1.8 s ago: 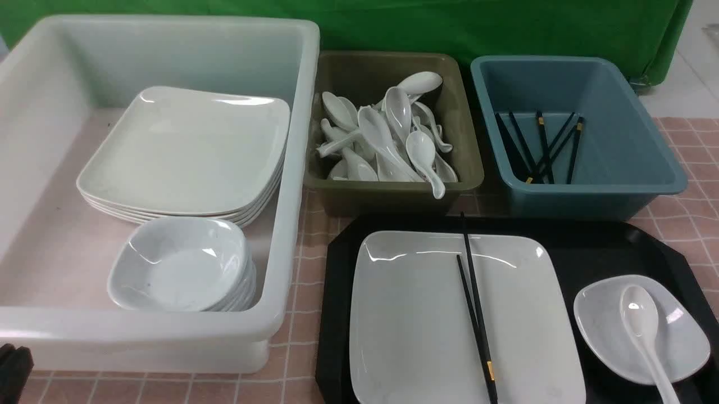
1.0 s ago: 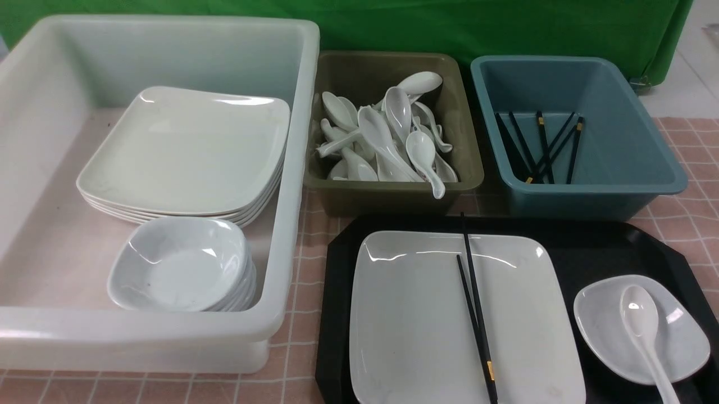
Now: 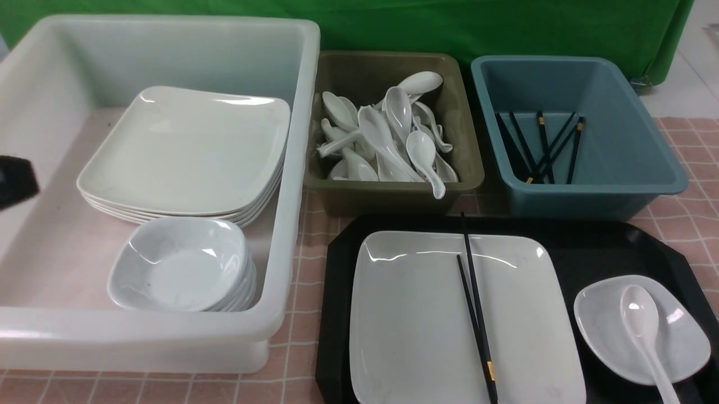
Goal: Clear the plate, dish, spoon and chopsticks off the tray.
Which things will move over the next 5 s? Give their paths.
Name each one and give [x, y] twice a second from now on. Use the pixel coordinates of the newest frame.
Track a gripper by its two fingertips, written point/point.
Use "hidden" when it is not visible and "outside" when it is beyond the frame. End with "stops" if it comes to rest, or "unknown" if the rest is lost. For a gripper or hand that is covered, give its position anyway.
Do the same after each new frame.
white ceramic spoon: [648, 339] [648, 339] [648, 339] [650, 346] [547, 185] [450, 136] [399, 132] hidden hidden [400, 134] [400, 134]
robot's left gripper: [20, 176]/[24, 175] [205, 217]/[205, 217] [491, 297]/[491, 297] [511, 296]/[512, 297] [374, 175]/[374, 175] [299, 165]/[300, 165] [318, 176]/[319, 176] [417, 279]/[418, 280] [478, 347]/[487, 351] [472, 358]/[525, 378] [478, 373]/[485, 375]
robot's right gripper: outside outside [647, 350]/[687, 351] [629, 362]/[652, 363] [535, 198]/[555, 196] [399, 85]/[416, 86] [416, 55]/[450, 57] [605, 93]/[614, 91] outside outside outside

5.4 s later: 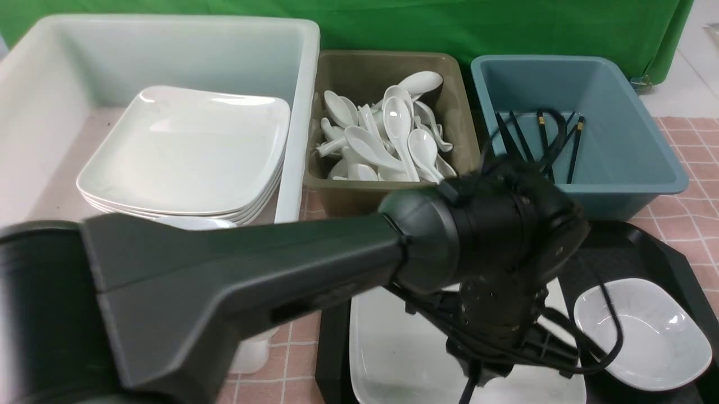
pair of black chopsticks: [494, 312] [586, 219] [593, 56] [555, 72] [541, 83] [543, 91] [541, 116] [539, 151] stops
robot's left gripper: [479, 369]/[483, 371] [564, 269]/[568, 270] [600, 73]/[604, 73] [549, 82]/[552, 82] [539, 122]/[541, 122] [526, 144]/[529, 145] [517, 141]/[539, 150] [518, 99]/[561, 115] [533, 44]/[580, 59] [463, 63]/[466, 64] [532, 107]/[532, 107]

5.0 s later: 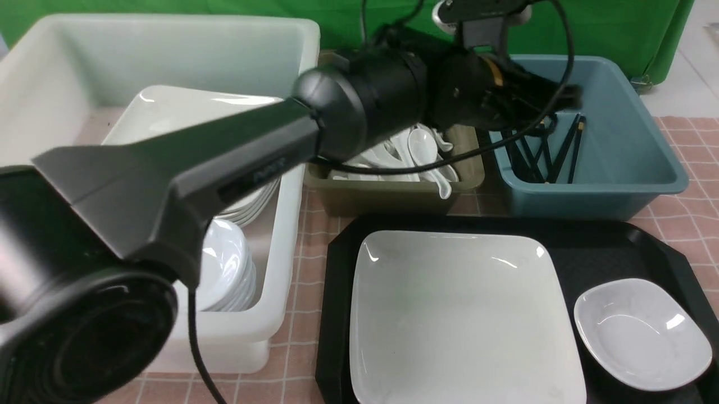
small white dish: [644, 334] [644, 334] [644, 334] [644, 334] [644, 334] [644, 334] [644, 334] [644, 334] [565, 246] [467, 135] [188, 186]
robot's left gripper: [532, 107]/[532, 107] [522, 114]/[522, 114] [550, 76]/[551, 76] [495, 78]/[496, 78] [474, 135]/[474, 135] [423, 132]/[424, 133] [433, 298]/[434, 298] [431, 305]/[432, 306] [423, 280]/[424, 281] [215, 129]/[216, 129] outside
robot's right gripper: outside outside outside outside outside outside [608, 383]/[650, 353] [599, 389]/[638, 361] [631, 334]/[640, 328] [450, 140]/[457, 136] [169, 207]/[175, 200]

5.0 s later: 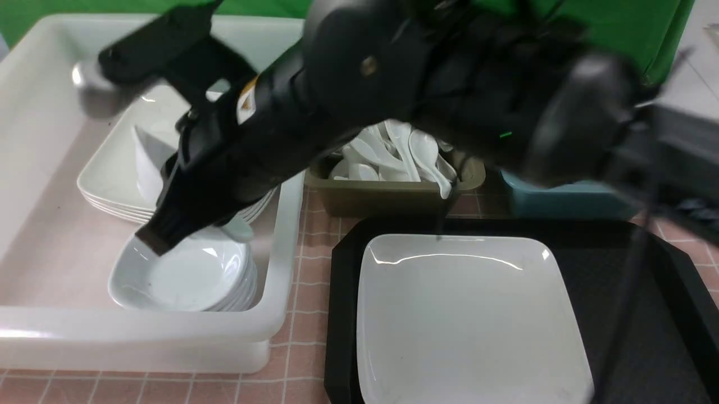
small white dish: [188, 186] [183, 237] [182, 259] stops
large white square plate: [472, 329] [472, 329] [472, 329] [472, 329] [472, 329] [472, 329] [470, 326] [495, 313] [523, 212] [297, 73] [199, 69]
robot's left gripper: outside outside [52, 194]/[54, 194] [302, 288]/[303, 288] [372, 272]/[372, 273] [348, 261]/[349, 262] [359, 246]/[360, 247] [315, 236]/[316, 237] [116, 134]/[118, 134] [7, 110]/[8, 109] [7, 113]/[9, 113]
robot's right gripper: [169, 207]/[175, 200] [156, 275]/[181, 245] [283, 171]/[301, 142] [556, 182]/[558, 181] [578, 248]/[612, 249] [521, 257]/[556, 258] [514, 268]/[532, 267] [564, 217]/[570, 216] [641, 89]/[648, 88] outside outside

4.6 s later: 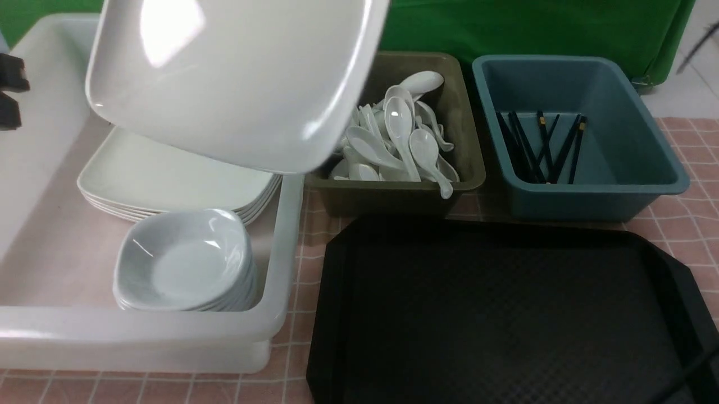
large white square plate: [238, 50] [189, 74] [174, 97] [189, 119] [185, 143] stops
robot's left gripper: [6, 109]/[7, 108] [7, 113]/[9, 113] [8, 114]/[9, 114] [8, 115]/[9, 115] [8, 115]/[9, 115] [107, 118]/[108, 118] [189, 125]/[190, 125] [112, 307]/[113, 308] [108, 319]/[110, 320] [99, 312]/[100, 312] outside
robot's right gripper: outside outside [245, 22]/[251, 20] [238, 25]/[263, 15] [232, 3]/outside outside outside outside outside stops

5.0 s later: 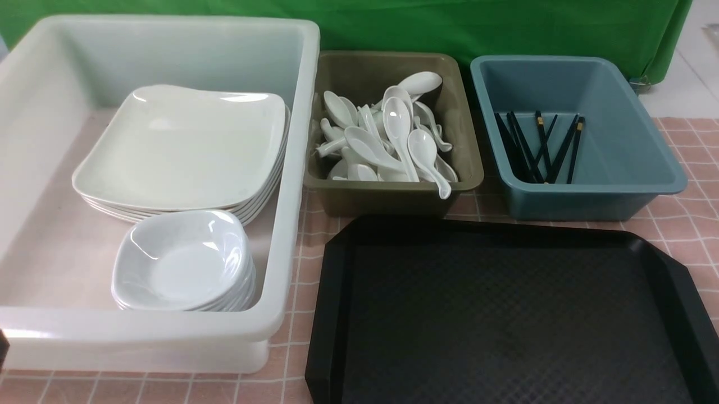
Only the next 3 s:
robot's left gripper: outside [7, 356]/[9, 356] stops

